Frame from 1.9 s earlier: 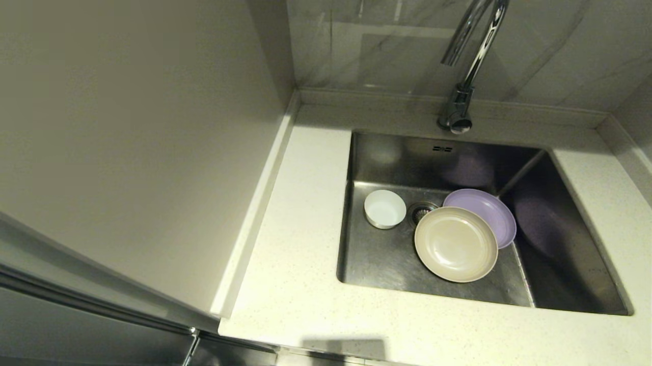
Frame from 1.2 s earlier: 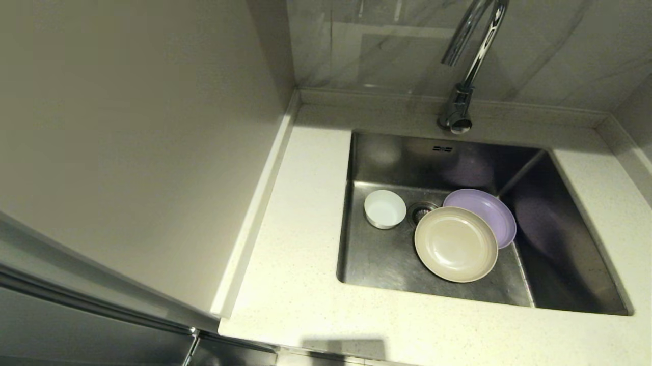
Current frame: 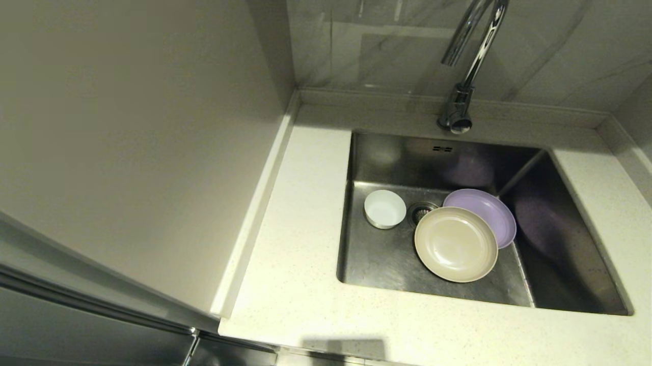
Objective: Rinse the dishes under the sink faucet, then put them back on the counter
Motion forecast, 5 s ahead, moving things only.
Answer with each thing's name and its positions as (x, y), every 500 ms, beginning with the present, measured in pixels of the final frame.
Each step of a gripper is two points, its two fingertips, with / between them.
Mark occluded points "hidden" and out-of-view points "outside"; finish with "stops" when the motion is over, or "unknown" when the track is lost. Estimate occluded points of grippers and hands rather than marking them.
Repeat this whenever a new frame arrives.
robot's right gripper: outside outside outside outside outside outside outside (607, 8)/(607, 9) (529, 39)/(529, 40) (490, 67)/(490, 67) (475, 73)/(476, 73)

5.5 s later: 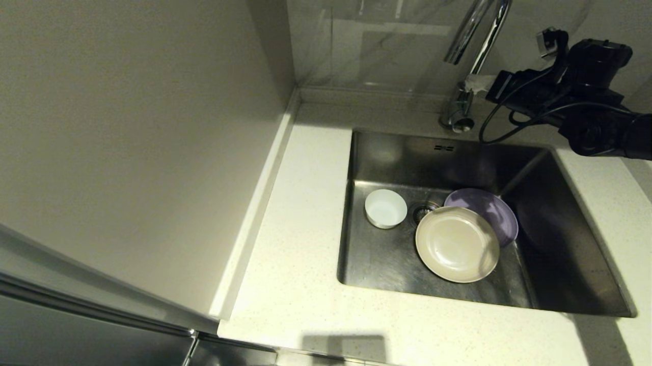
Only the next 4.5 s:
robot's right gripper: (470, 81)/(471, 81) (470, 98)/(471, 98) (478, 86)/(478, 86) (513, 39)/(513, 39) (558, 141)/(559, 141) (644, 288)/(646, 288) outside outside stops

